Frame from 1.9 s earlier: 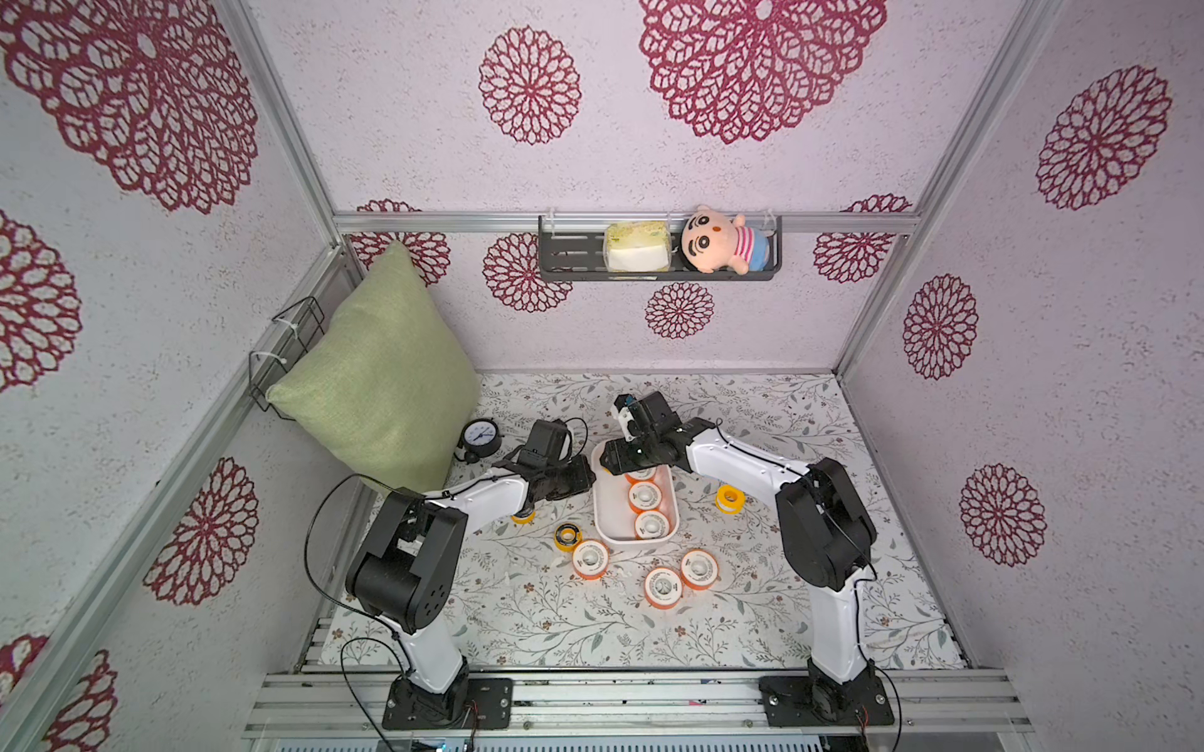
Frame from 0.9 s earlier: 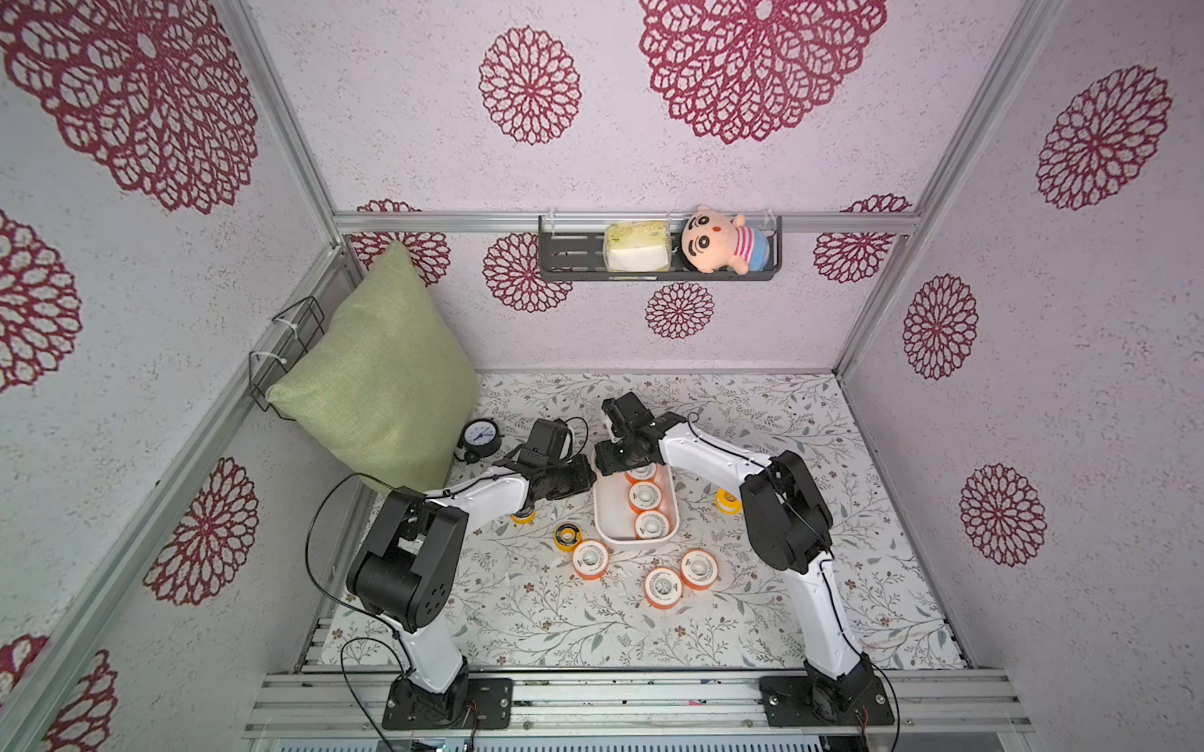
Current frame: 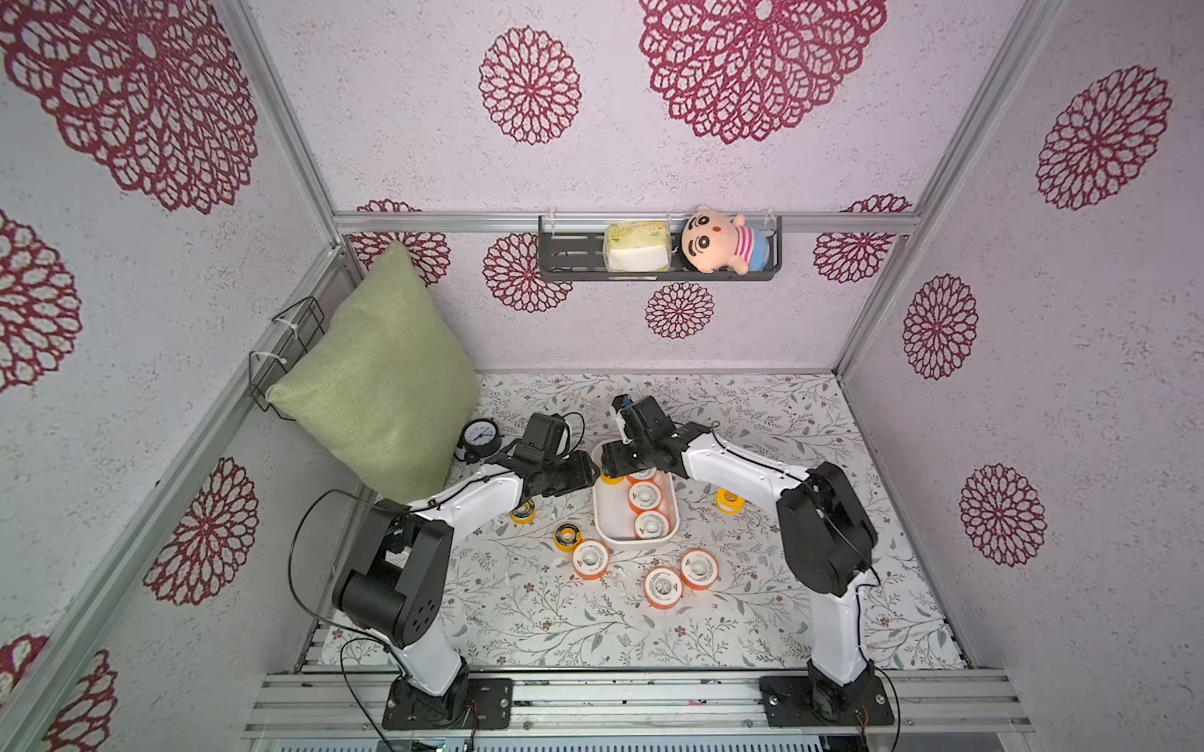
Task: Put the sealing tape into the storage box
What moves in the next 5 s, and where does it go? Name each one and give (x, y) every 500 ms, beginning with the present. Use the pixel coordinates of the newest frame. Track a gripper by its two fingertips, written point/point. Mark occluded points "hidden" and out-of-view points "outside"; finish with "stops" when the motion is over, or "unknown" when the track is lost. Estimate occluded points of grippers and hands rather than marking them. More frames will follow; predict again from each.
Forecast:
yellow and black tape roll: (566, 536) (566, 536) (566, 536) (566, 536) (566, 536) (562, 537) (558, 538) (557, 537) (555, 525) hidden (611, 478)
robot's left gripper: (581, 478)/(599, 472) (547, 475)/(572, 470) (532, 517)/(563, 511) (546, 531)/(581, 527) (553, 531)/(588, 530) (546, 532)/(575, 532) (542, 534)/(575, 534) (543, 537)/(570, 538) (541, 526)/(568, 526) (568, 481)/(595, 481) (596, 476)/(622, 479)
robot's right gripper: (604, 460)/(630, 453) (648, 447)/(674, 445) (658, 470)/(683, 469) (656, 470)/(681, 469) (657, 470)/(681, 469) (656, 471)/(680, 470) (656, 473)/(680, 473) (655, 475)/(678, 474) (656, 479)/(676, 480) (665, 481)/(675, 482) (666, 483)/(673, 483)

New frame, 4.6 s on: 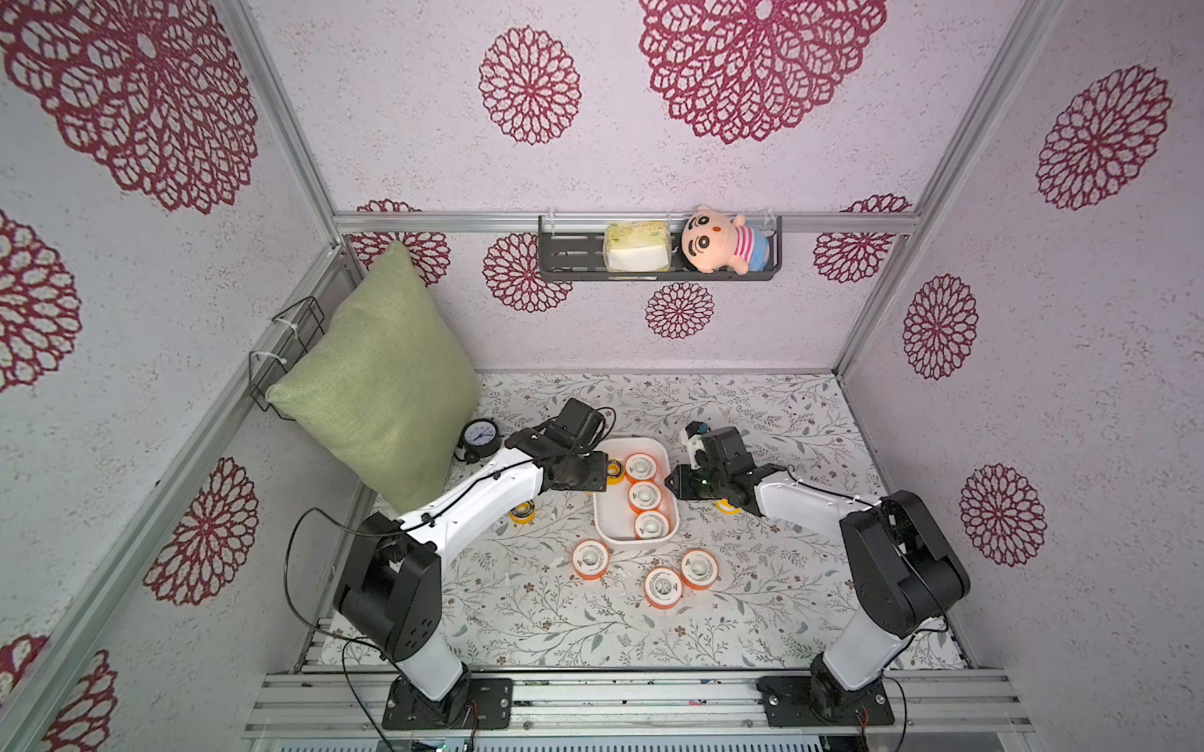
robot's left gripper: (577, 476)/(604, 477) (600, 474)/(626, 478) (606, 484)/(631, 491) (604, 479)/(629, 487) (603, 483)/(628, 493) (601, 484)/(630, 495) (605, 485)/(628, 495) (576, 471)/(603, 474) (513, 502)/(547, 494) (497, 519)/(541, 505) (507, 513)/(536, 504)

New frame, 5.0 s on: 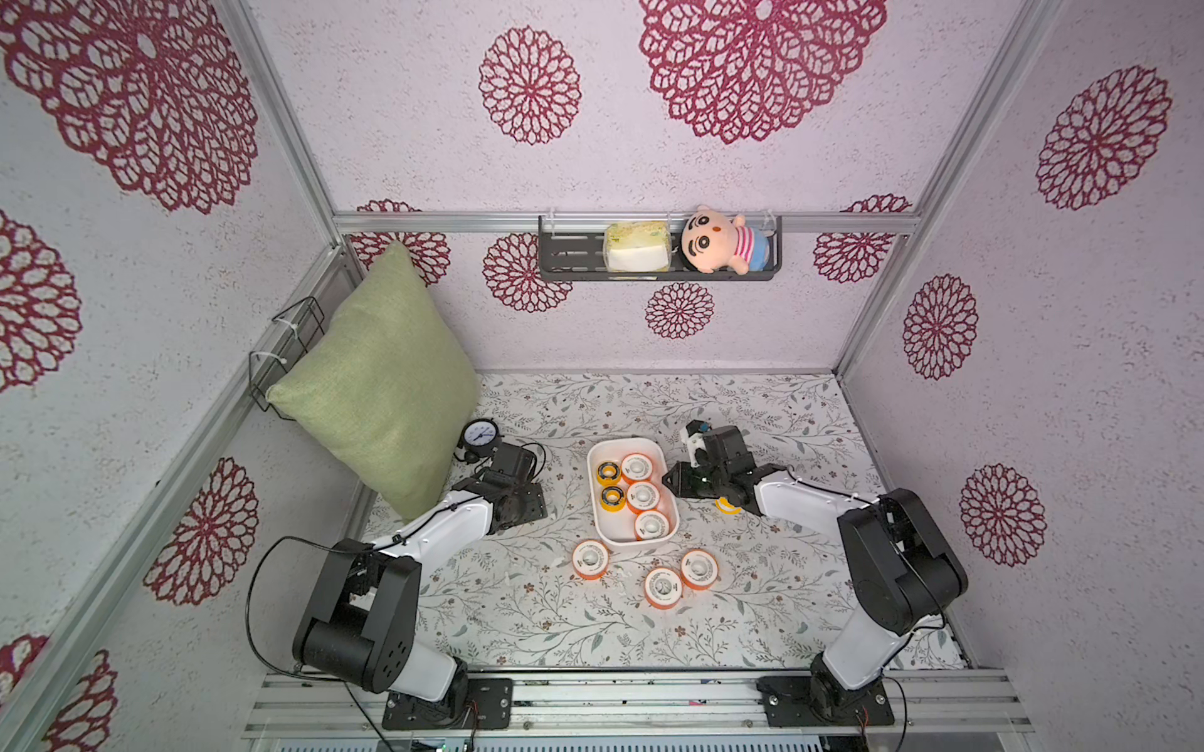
robot's left gripper: (506, 514)/(537, 505) (514, 509)/(533, 504) (514, 511)/(535, 505) (499, 504)/(536, 495) (502, 517)/(538, 510) (509, 515)/(535, 510) (537, 488)/(564, 486) (578, 477)/(607, 480) (595, 501)/(622, 509) (605, 504)/(630, 516) (606, 515)/(631, 530)

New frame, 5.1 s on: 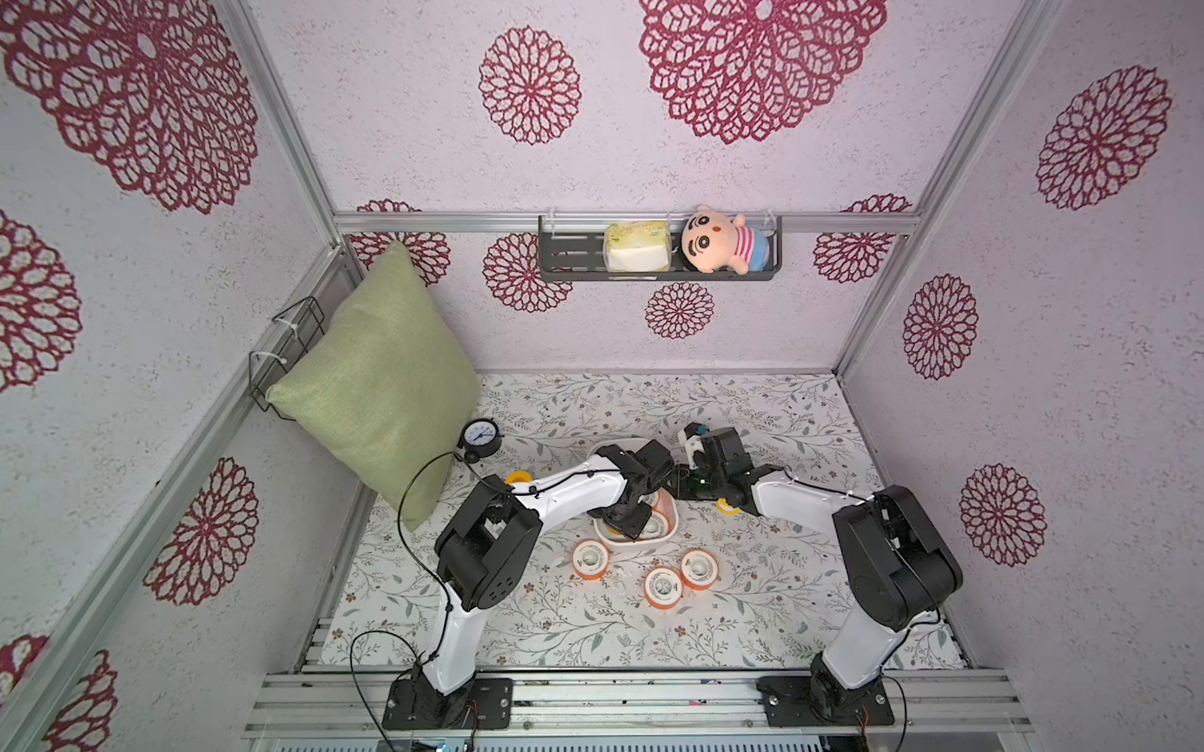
robot's left gripper: (605, 517)/(631, 531) (603, 513)/(632, 532) (592, 483)/(626, 495) (522, 482)/(557, 478) (505, 483)/(540, 476) (504, 487)/(539, 480) (506, 488)/(540, 481) (507, 488)/(541, 481) (520, 487)/(551, 479) (559, 486)/(584, 480) (582, 478)/(598, 475)
robot's right gripper: (662, 483)/(669, 483) (663, 483)/(669, 483) (662, 480)/(672, 481) (678, 478)/(693, 478) (694, 520)/(710, 519) (680, 563)/(698, 558) (680, 572)/(702, 566) (690, 567)/(711, 563) (692, 569)/(710, 564) (696, 555)/(708, 552) (702, 532)/(713, 532)

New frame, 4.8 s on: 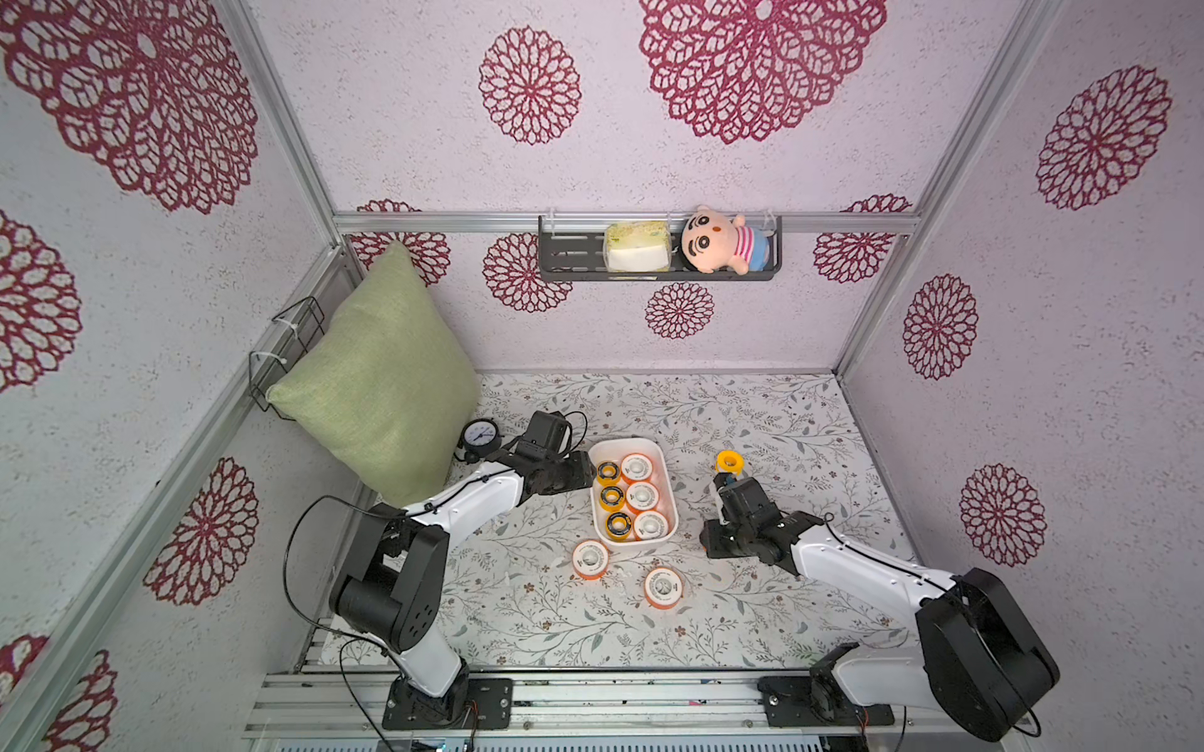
orange and white tape roll: hidden (711, 517) (694, 483) (660, 455) (643, 453) stops
robot's right gripper: (702, 539)/(714, 539) (697, 516)/(708, 516) (682, 482)/(692, 482) (646, 456)/(656, 455) (629, 454)/(639, 452) (625, 456)/(635, 453) (626, 457)/(637, 454) (628, 460)/(639, 456) (626, 460)/(641, 456) (627, 461)/(643, 456) (634, 448)/(653, 445)

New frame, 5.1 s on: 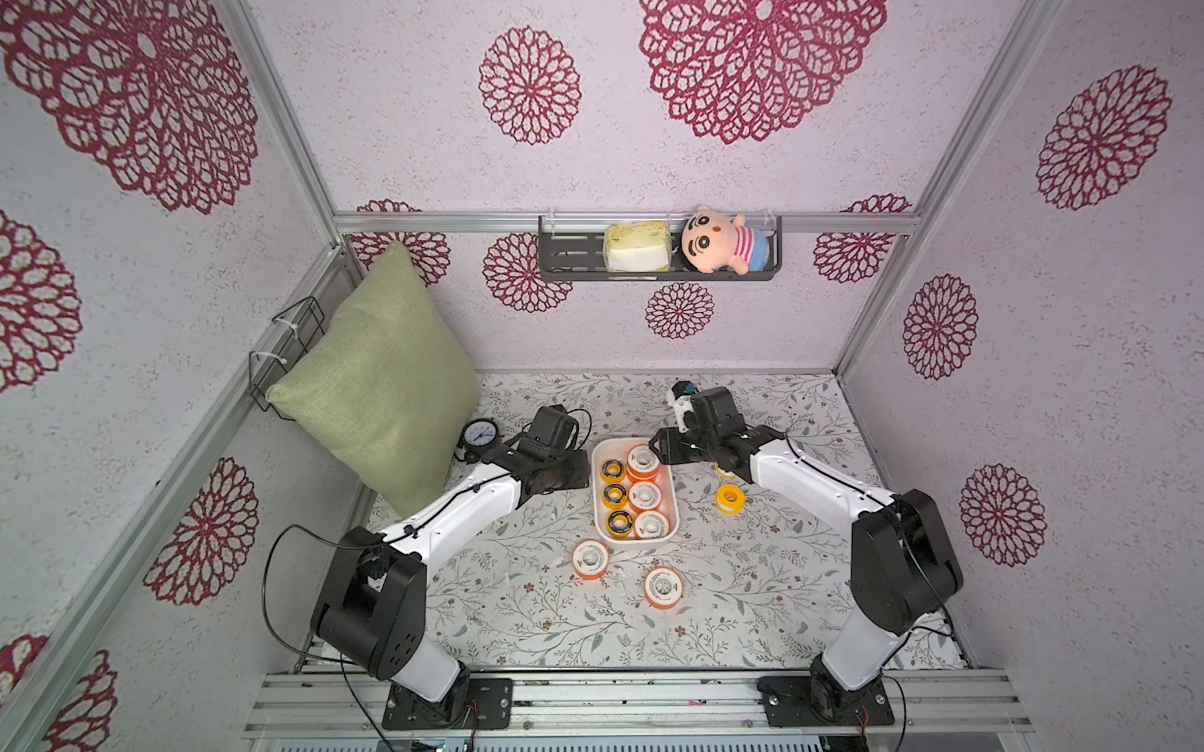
orange and white tape roll: (591, 558) (591, 558) (591, 558) (588, 558) (583, 555) (591, 525) (618, 478) (636, 485) stops
robot's left gripper: (570, 473)/(590, 471) (563, 523)/(585, 524) (559, 553)/(584, 554) (564, 557)/(585, 559) (571, 553)/(584, 554) (560, 524)/(573, 525) (603, 474)/(615, 476) (619, 482)/(631, 483) (622, 491)/(634, 493) stops
robot's right gripper: (650, 445)/(669, 443) (672, 469)/(690, 470) (670, 475)/(688, 476) (669, 473)/(687, 474) (668, 475)/(686, 476) (670, 484)/(682, 485) (669, 484)/(673, 484) stops

